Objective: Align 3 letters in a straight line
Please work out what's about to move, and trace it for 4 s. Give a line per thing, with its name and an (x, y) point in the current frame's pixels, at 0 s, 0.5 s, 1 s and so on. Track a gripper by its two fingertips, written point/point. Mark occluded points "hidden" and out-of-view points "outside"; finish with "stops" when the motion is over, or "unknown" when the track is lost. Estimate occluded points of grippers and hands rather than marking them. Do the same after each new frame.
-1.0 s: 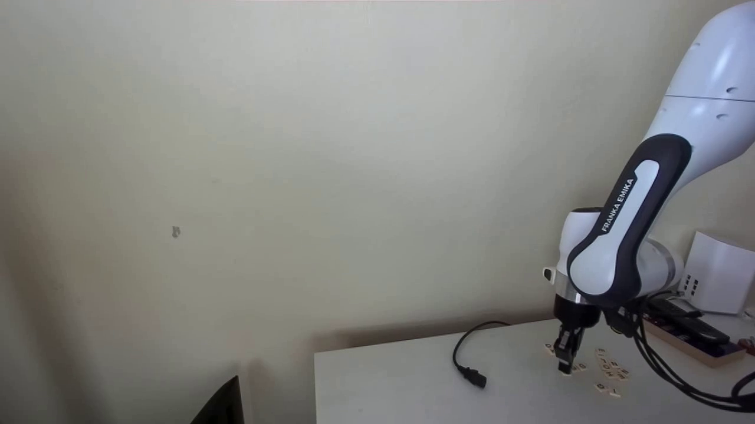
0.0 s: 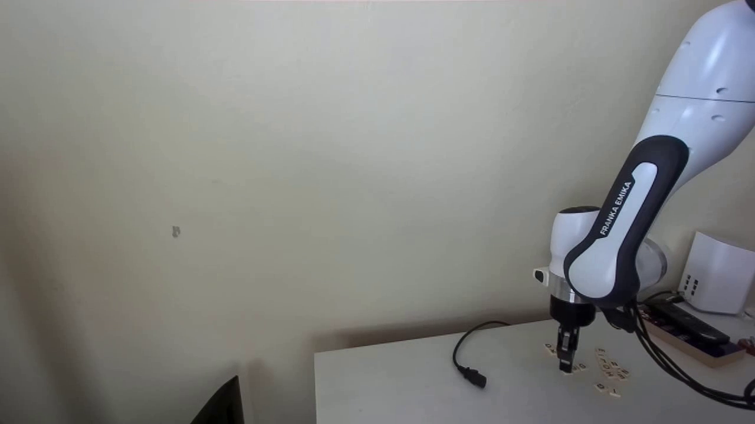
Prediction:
gripper: (566, 370)/(566, 370) (571, 369)/(570, 369) (571, 369)/(571, 369) (572, 364)/(572, 364) (578, 359)/(578, 359) (583, 356)/(582, 356) (592, 346)/(578, 351) (603, 338)/(574, 346) (605, 335)/(575, 343)

